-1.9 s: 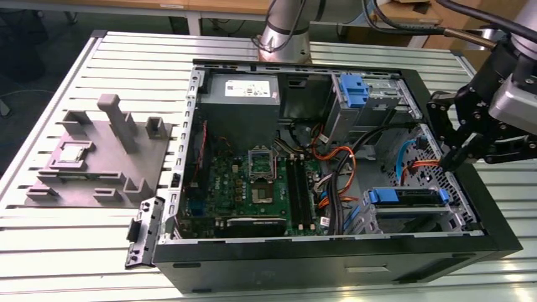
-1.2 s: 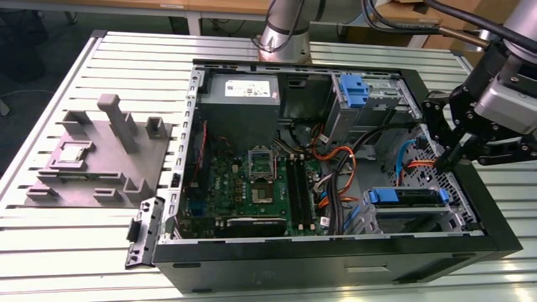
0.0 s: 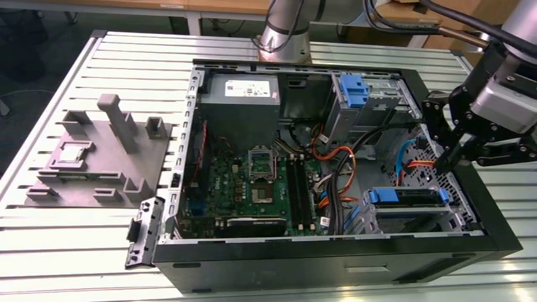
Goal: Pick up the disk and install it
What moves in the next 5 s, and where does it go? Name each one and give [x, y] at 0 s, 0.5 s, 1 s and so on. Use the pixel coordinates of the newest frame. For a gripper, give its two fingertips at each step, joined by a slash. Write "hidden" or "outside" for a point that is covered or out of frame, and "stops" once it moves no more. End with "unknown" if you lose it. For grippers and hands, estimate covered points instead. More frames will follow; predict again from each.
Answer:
gripper: [441, 165]/[446, 168] [440, 167]/[445, 169] [439, 168]/[444, 171] [438, 169]/[442, 172] [436, 169]/[440, 172] [436, 170]/[440, 173] [434, 171]/[438, 174] [430, 171]/[434, 175] [430, 173]/[434, 176] [430, 174]/[434, 178] [426, 175]/[429, 178]

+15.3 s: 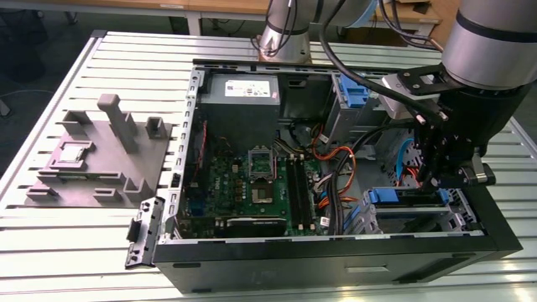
gripper: [426, 180]/[430, 189] [425, 180]/[430, 189] [425, 177]/[430, 186] [427, 173]/[432, 181] [427, 169]/[432, 178] [427, 169]/[432, 177] [427, 169]/[432, 177] [427, 169]/[432, 177] [424, 168]/[428, 177] [424, 165]/[429, 174] [428, 159]/[433, 167]

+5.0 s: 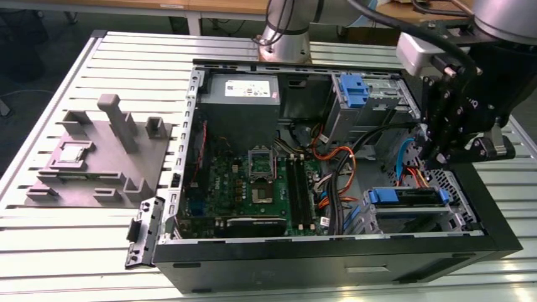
gripper: [428, 159]/[433, 167] [428, 152]/[433, 161] [424, 145]/[429, 154] [423, 140]/[427, 148] [422, 135]/[427, 142] [420, 129]/[425, 137] [421, 128]/[425, 135] [419, 131]/[423, 138] stops

